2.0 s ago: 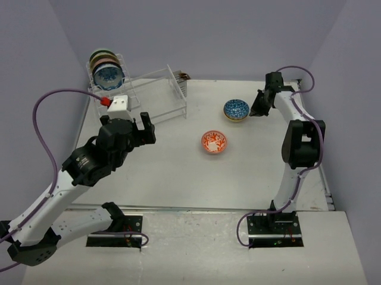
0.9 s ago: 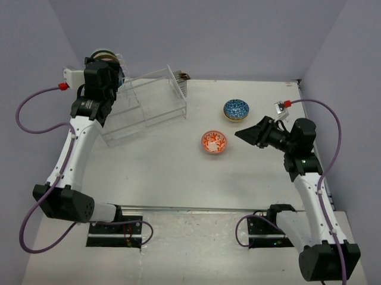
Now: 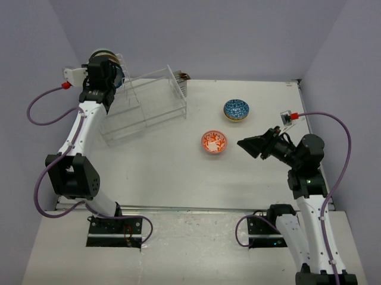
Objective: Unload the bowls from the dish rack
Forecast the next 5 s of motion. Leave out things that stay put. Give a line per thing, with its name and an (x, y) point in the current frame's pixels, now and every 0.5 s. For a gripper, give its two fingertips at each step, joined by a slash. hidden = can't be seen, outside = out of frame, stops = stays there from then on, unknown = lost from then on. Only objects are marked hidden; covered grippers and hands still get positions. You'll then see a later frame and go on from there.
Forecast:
blue and white floral bowl: (108, 77) (108, 76) (107, 74) (106, 71) (109, 72) (122, 75) (156, 102) hidden hidden hidden hidden
robot's left gripper: (106, 71)/(105, 65) (108, 65)/(108, 65) (108, 63)/(108, 63) (106, 59)/(106, 59) (106, 59)/(106, 59) (121, 67)/(121, 67) (168, 98)/(168, 98) (201, 166)/(201, 166) (211, 183)/(211, 183) (210, 182)/(210, 182) (200, 160)/(211, 181)
robot's right gripper: (239, 142)/(244, 139) (239, 143)/(245, 140) (239, 143)/(245, 141) (239, 144)/(245, 141) (239, 144)/(245, 141) (239, 142)/(244, 140) (238, 135)/(244, 134) (217, 135)/(227, 135) (210, 156)/(221, 153) (216, 162)/(216, 162) (214, 154)/(215, 154)

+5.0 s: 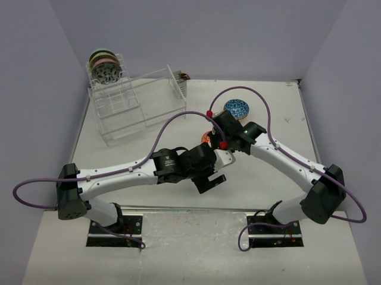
pink bowl with black leaf pattern: (107, 71) (107, 71) (107, 71) (107, 71) (107, 71) (107, 71) (107, 71) (107, 71) (105, 70) (103, 67) (101, 63)
robot's left gripper: (201, 162)/(211, 184) (163, 135)/(187, 147) (139, 140)/(164, 146) (138, 138)/(163, 139) (113, 89)/(131, 73) (100, 75)/(105, 52) (102, 70)/(105, 51) (100, 66)/(101, 56) (107, 58)/(107, 58) (106, 56)/(106, 56) (104, 50)/(104, 50)
robot's right gripper: (214, 156)/(214, 156) (227, 137)/(228, 137) (223, 137)/(226, 138) (223, 134)/(231, 136) (230, 131)/(241, 133) (228, 138)/(239, 139) stops

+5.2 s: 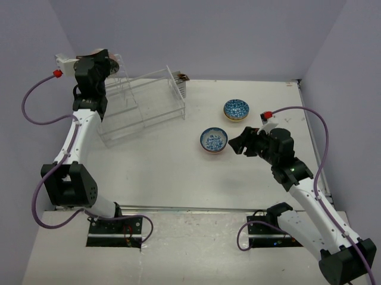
pink bowl with black leaf pattern: (101, 62) (146, 62) (191, 134) (205, 178) (207, 179) (214, 168) (229, 128) (235, 109) (236, 104) (236, 107) (237, 107)
robot's left gripper: (106, 51)/(106, 51) (157, 57)/(157, 57) (207, 143)/(207, 143) (207, 196)/(207, 196) (207, 197)/(207, 197) (204, 170)/(209, 194) (150, 146)/(174, 154) (137, 156)/(160, 160) (134, 160)/(157, 165) (135, 161)/(158, 166) (133, 160)/(156, 163)
robot's right gripper: (230, 141)/(241, 141) (229, 141)/(241, 141) (246, 131)/(258, 131) (218, 158)/(233, 155) (217, 180)/(220, 179) (225, 166)/(226, 166) (244, 123)/(245, 123) (247, 107)/(248, 108) (244, 110)/(245, 111) (243, 105)/(250, 109) (249, 110)/(251, 111)

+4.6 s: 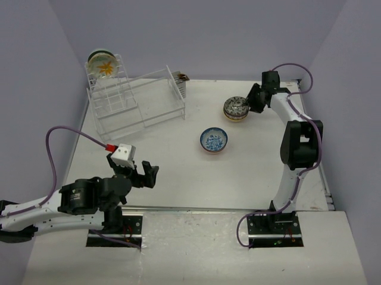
cream bowl with orange flower: (103, 66) (103, 66) (103, 66) hidden (103, 66) (103, 66) (103, 65) (102, 62) (101, 61) (99, 53) (105, 54)
robot's left gripper: (135, 161)/(158, 166) (133, 158)/(156, 161) (130, 95)/(154, 84) (109, 69)/(118, 47) (106, 73)/(108, 51) (98, 68)/(99, 46) (99, 56)/(100, 53) (103, 53)/(103, 53) (102, 51)/(102, 51) (96, 40)/(96, 40) (103, 46)/(103, 46)
robot's right gripper: (243, 105)/(250, 109) (249, 110)/(251, 111) (260, 84)/(267, 88) (248, 125)/(255, 126) (246, 131)/(252, 131) stops

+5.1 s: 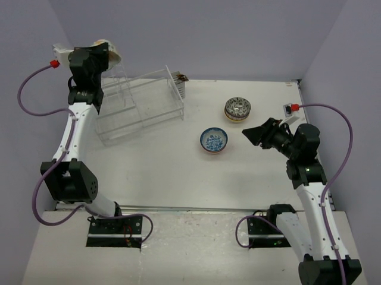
cream bowl with orange flower: (106, 54) (155, 48) hidden (215, 134) (214, 138) stops
robot's left gripper: (107, 44)/(107, 44) (185, 57)/(185, 57) (225, 135)/(225, 135) (219, 144)/(219, 144) (216, 148)/(216, 149) (213, 139)/(219, 150) (200, 106)/(217, 121) (106, 70)/(120, 50) (102, 74)/(103, 52) (99, 56)/(99, 34) (104, 59)/(103, 43)
robot's right gripper: (244, 130)/(250, 131) (254, 128)/(262, 129) (283, 129)/(294, 135) (285, 129)/(296, 136) (283, 129)/(294, 136) (280, 129)/(292, 136) stops

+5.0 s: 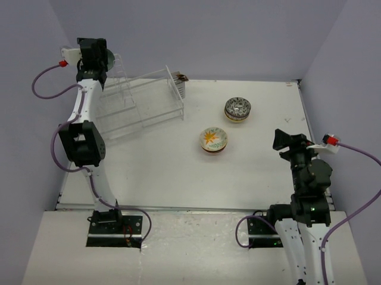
pale green bowl: (100, 59) (99, 57) (98, 56) (140, 51) (195, 48) hidden hidden hidden (207, 162) (214, 135) (212, 133)
robot's left gripper: (103, 59)/(102, 40) (100, 45)/(100, 45) (100, 45)/(100, 44) (96, 27)/(96, 27) (203, 52)/(203, 52) (215, 163)/(215, 163) (200, 198)/(200, 198) (203, 195)/(203, 195) (195, 167)/(200, 191) (146, 153)/(167, 168) (136, 156)/(159, 166)
robot's right gripper: (278, 129)/(289, 135) (279, 129)/(290, 135) (279, 129)/(290, 135) (279, 129)/(290, 135) (267, 129)/(279, 133) (251, 132)/(263, 134) (217, 165)/(227, 162) (211, 175)/(214, 174) (216, 162)/(216, 162) (226, 130)/(226, 130) (222, 133)/(223, 133)

